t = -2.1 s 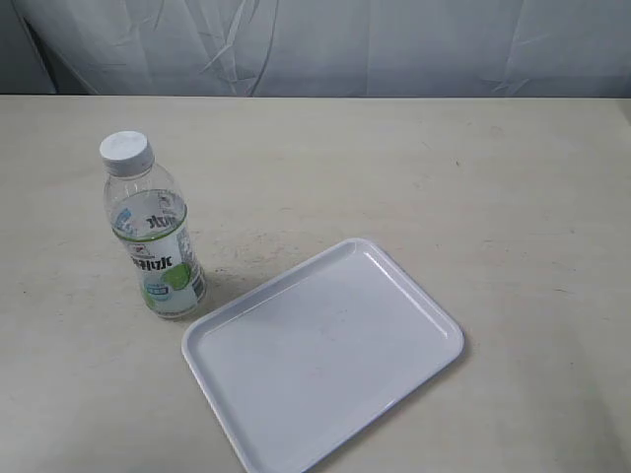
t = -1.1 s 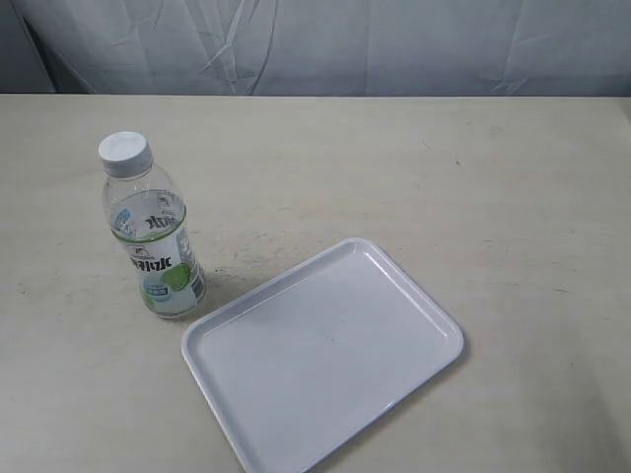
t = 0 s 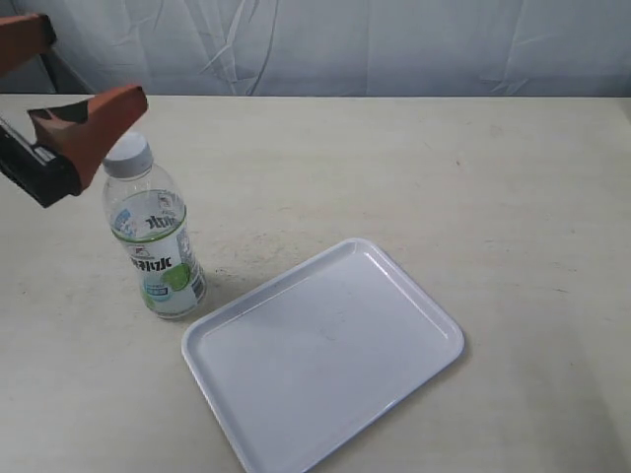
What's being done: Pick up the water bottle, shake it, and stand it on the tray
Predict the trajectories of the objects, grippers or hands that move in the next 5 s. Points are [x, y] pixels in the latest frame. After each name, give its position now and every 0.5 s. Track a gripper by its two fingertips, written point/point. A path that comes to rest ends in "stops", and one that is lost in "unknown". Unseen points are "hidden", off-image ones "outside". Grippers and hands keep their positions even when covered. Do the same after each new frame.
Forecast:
clear water bottle with white cap: [154, 231] [154, 230] [155, 230] [152, 225] [160, 181] [188, 10] [255, 41] [260, 51] [230, 78] [250, 129] [327, 139]
black gripper with orange fingers: [144, 97]/[51, 30] [175, 158]/[101, 100] [202, 217]/[145, 166] [204, 236]/[162, 196] [205, 188]/[169, 160] [230, 5]/[192, 1] [318, 31]/[276, 4] [329, 49]/[286, 14] [293, 91]/[253, 60] [308, 162]/[274, 116] [394, 177]/[357, 112]

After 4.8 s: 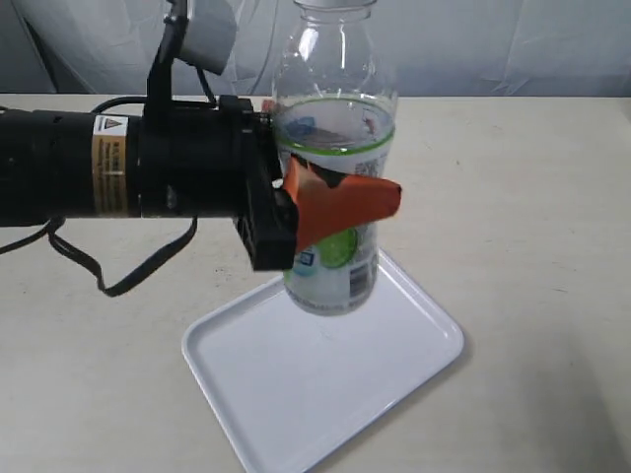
clear water bottle with white cap: [333, 151] [316, 126] [299, 138] [300, 234] [305, 261] [310, 270] [317, 283] [319, 289] stops
black gripper with orange fingers: [399, 197]/[367, 116] [384, 155]/[341, 105] [366, 163]/[317, 113] [355, 256]/[314, 209] [356, 282]/[317, 233] [360, 292]/[322, 241] [372, 304]/[326, 240] [379, 306]/[326, 236] [380, 295]/[324, 225] [382, 271]/[319, 200] [369, 230]/[306, 163]

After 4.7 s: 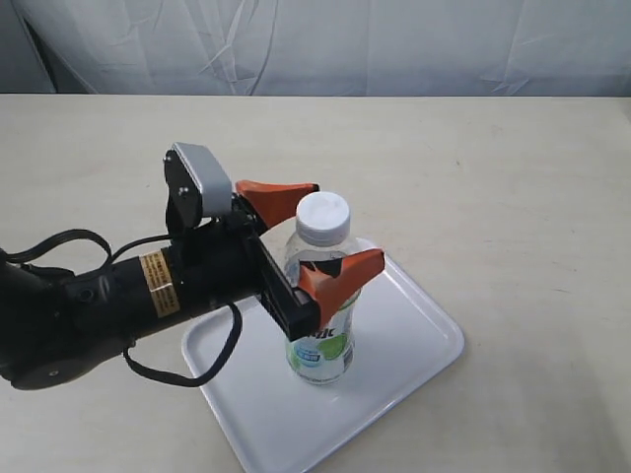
black gripper with orange fingers: [383, 259]/[317, 188] [360, 210]/[298, 146] [305, 165]/[237, 102] [122, 134]/[10, 49] [9, 140]/[0, 54] outside outside outside outside outside outside

